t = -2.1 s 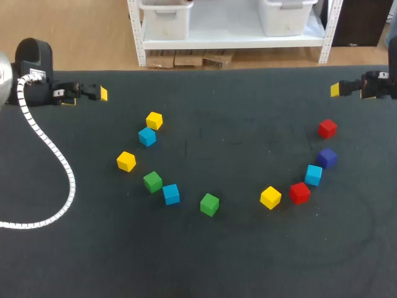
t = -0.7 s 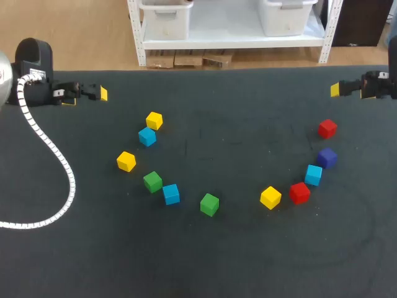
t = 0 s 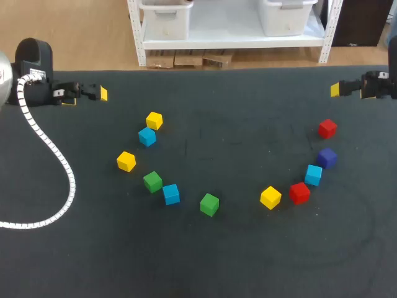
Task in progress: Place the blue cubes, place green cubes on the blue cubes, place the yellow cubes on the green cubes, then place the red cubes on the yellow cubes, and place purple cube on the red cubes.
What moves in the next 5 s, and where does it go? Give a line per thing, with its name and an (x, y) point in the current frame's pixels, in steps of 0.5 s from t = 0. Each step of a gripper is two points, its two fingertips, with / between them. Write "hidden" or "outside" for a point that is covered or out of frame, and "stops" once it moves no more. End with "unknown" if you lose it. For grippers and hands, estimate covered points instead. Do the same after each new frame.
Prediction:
blue cube: (313, 175) (313, 175) (313, 175) (313, 175) (313, 175) (313, 175) (313, 175) (313, 175) (313, 175) (312, 174) (309, 168)
robot's right gripper: (334, 93)/(362, 95) (333, 93)/(361, 95) (328, 84)/(356, 74) (333, 112)/(355, 85) (334, 140)/(344, 110) (321, 157)/(329, 129) (320, 154)/(328, 128) (315, 165)/(322, 137) (317, 173)/(322, 145) (313, 180)/(317, 156) (313, 177)/(315, 167)

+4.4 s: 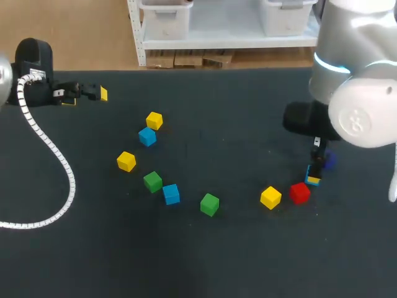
blue cube: (313, 175) (309, 169) (305, 163) (291, 153) (270, 142) (252, 135) (246, 140) stops
robot's right gripper: (314, 181)/(318, 155) (313, 178)/(315, 167) (310, 174)/(311, 165) (292, 151)/(292, 141) (269, 132)/(268, 123) (253, 139)/(251, 131) (247, 145)/(244, 137) (246, 144)/(244, 137) (245, 144)/(243, 137) (245, 147)/(242, 127) (240, 133)/(243, 112)

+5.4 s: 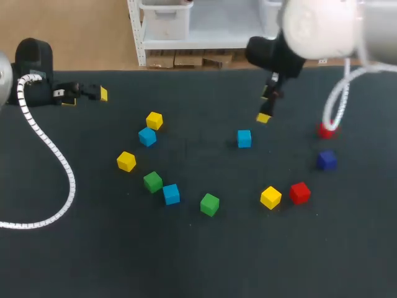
robot's left gripper: (74, 101)/(104, 97) (74, 101)/(104, 97) (74, 101)/(104, 97) (74, 101)/(104, 97) (74, 101)/(104, 97) (74, 101)/(104, 97) (61, 76)/(94, 90) (93, 84)/(118, 109) (115, 103)/(136, 124) (129, 118)/(149, 139) (137, 127)/(155, 148)
robot's right gripper: (262, 121)/(266, 99) (294, 110)/(305, 88) (327, 107)/(343, 87) (345, 106)/(365, 87) (341, 111)/(364, 91) stops

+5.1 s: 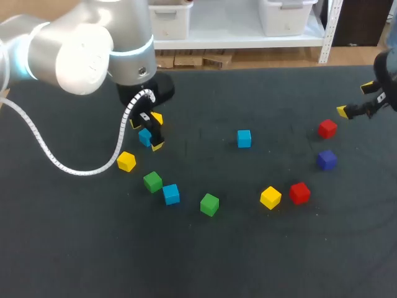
blue cube: (147, 137) (147, 137) (151, 134) (162, 129) (180, 128) (195, 132) (206, 137) (218, 141) (225, 142) stops
robot's left gripper: (137, 127)/(155, 147) (139, 129)/(154, 145) (145, 133)/(151, 139) (161, 124)/(163, 131) (180, 123)/(180, 131) (195, 127)/(195, 136) (204, 133)/(206, 141) (219, 137)/(219, 145) (226, 136)/(226, 144) stops

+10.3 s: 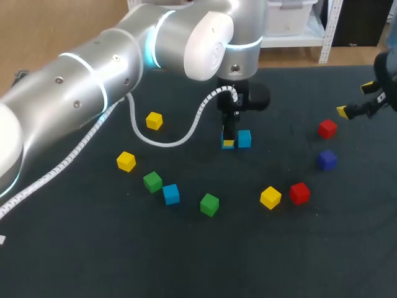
robot's left gripper: (228, 135)/(228, 143) (228, 135)/(229, 143) (228, 135)/(228, 143) (227, 124)/(229, 146) (221, 120)/(221, 143) (209, 137)/(207, 162) (203, 140)/(208, 170) (201, 144)/(208, 175) (184, 158)/(195, 187) (173, 168)/(182, 197) (171, 182)/(181, 210)

